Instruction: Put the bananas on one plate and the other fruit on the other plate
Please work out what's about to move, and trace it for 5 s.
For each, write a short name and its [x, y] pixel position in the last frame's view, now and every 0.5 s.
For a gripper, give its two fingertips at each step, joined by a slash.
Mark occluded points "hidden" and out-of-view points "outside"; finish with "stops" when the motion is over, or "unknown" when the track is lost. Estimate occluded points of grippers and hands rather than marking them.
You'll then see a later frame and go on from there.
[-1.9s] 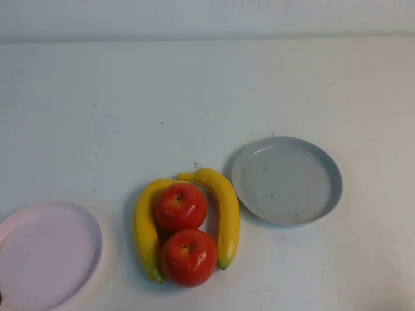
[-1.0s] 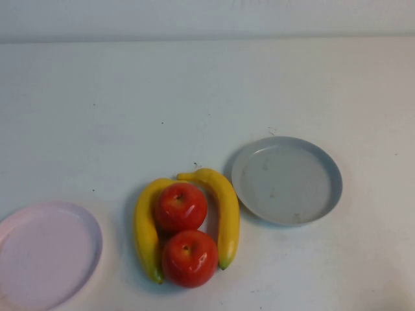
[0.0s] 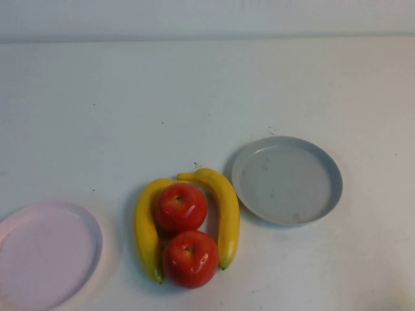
red apple: [191, 259] [191, 259] [191, 259] [191, 259] [191, 259] [191, 259] [190, 258] [189, 257] [167, 253] [114, 243] [61, 233]
robot's left gripper: outside outside [122, 249]/[122, 249] [192, 245]/[192, 245] [176, 226]/[198, 251] [171, 230]/[211, 260] [172, 241]/[210, 271] [173, 234]/[210, 264] [175, 237]/[205, 262] [136, 211]/[171, 232] [33, 203]/[73, 213]

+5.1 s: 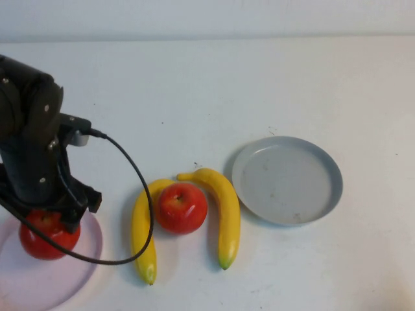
red apple: [50, 231] [65, 236] stops
red apple: [181, 208] [181, 208] [181, 208] [181, 208] [180, 208] [180, 203] [143, 193] [28, 232] [10, 277] [15, 280] [20, 282]
robot's left gripper: [28, 215]/[67, 225] [36, 216]/[81, 230] [77, 189]/[121, 206] [164, 181]/[198, 207] [168, 186]/[199, 213] [174, 187]/[200, 210] [135, 157]/[169, 179] outside/[32, 230] outside/[23, 267] outside/[26, 248] outside

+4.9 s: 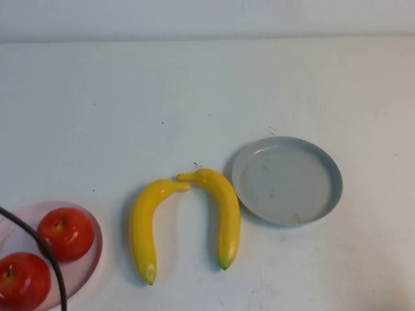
robot's right gripper: outside outside outside outside outside outside outside outside outside [292, 215]/[292, 215] [212, 208]/[232, 199]

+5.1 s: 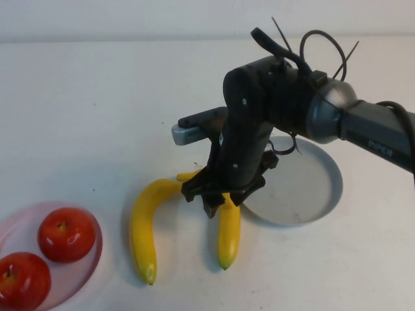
yellow banana: [147, 224] [147, 224] [132, 245] [126, 254] [126, 254] [126, 254] [126, 254] [126, 254] [126, 254] [137, 256] [155, 247]
yellow banana: [222, 210] [222, 210] [219, 211] [236, 203] [268, 190] [299, 178] [305, 174] stops
robot's right gripper: [211, 211]/[233, 202] [212, 215]/[238, 209] [216, 224]/[239, 219] [222, 189]/[243, 184] [303, 177]/[324, 176] [299, 187]/[322, 186] [265, 185]/[296, 180] [129, 244]/[161, 231] [104, 248]/[137, 239] [120, 245]/[151, 236] [132, 247]/[154, 239]

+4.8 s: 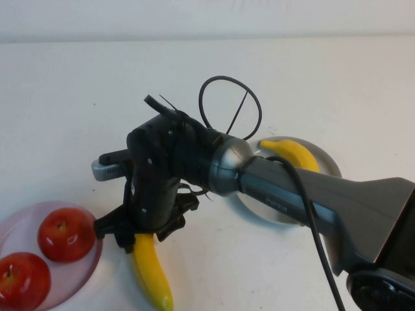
yellow banana: [148, 257] [166, 233] [267, 172] [269, 181] stops
robot's right gripper: [128, 246]/[156, 237] [143, 228]/[165, 221] [247, 165]/[267, 160] [252, 173]/[276, 168] [273, 162]/[286, 158] [413, 229]/[414, 228] outside outside outside outside outside

